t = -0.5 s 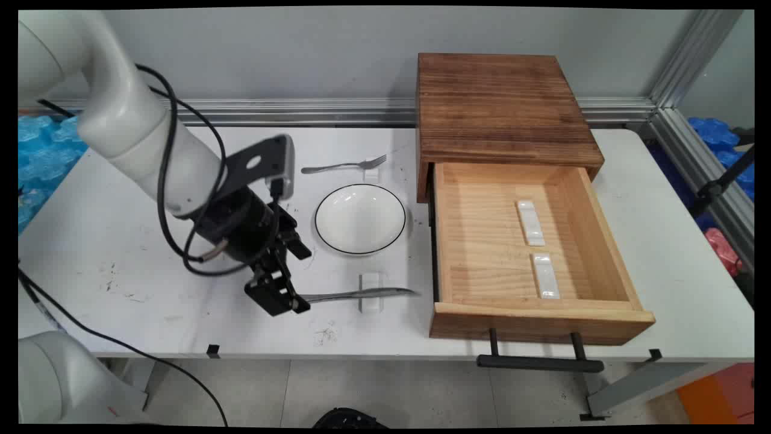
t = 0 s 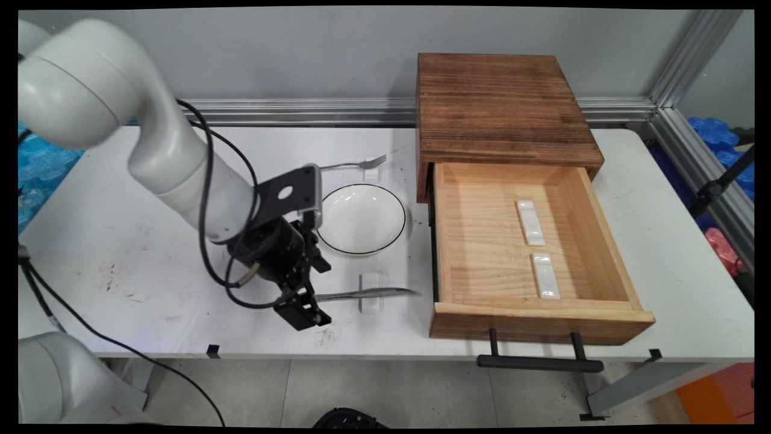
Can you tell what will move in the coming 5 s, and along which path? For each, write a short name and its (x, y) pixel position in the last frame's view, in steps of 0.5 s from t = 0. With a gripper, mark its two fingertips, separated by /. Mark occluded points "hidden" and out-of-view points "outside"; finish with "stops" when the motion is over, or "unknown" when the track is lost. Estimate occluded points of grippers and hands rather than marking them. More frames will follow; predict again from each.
silver table knife: (354, 294) (354, 294) (354, 294) (354, 294) (354, 294) (354, 294) (353, 292) (353, 291) (351, 287) (344, 282) (347, 268)
black robot gripper: (325, 322)/(326, 268) (332, 319)/(332, 267) (339, 317)/(336, 266) (340, 316)/(339, 266) (341, 313)/(341, 265) (343, 311)/(343, 266) (345, 301)/(345, 284) (346, 297)/(346, 289) (345, 293)/(345, 284) (339, 288)/(339, 278) (343, 274)/(342, 264)

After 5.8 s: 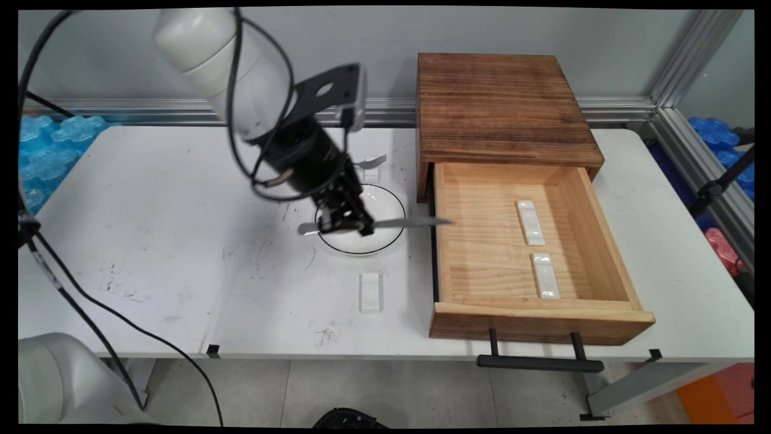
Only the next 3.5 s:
silver table knife: (375, 224) (434, 205) (490, 212) (530, 226) (541, 244) (537, 255) (531, 266) (527, 273)
black robot gripper: (369, 231)/(367, 222) (426, 212)/(424, 203) (482, 220)/(479, 211) (520, 234)/(518, 225) (531, 252)/(529, 242) (528, 264)/(526, 254) (522, 275)/(521, 265) (519, 281)/(517, 271)

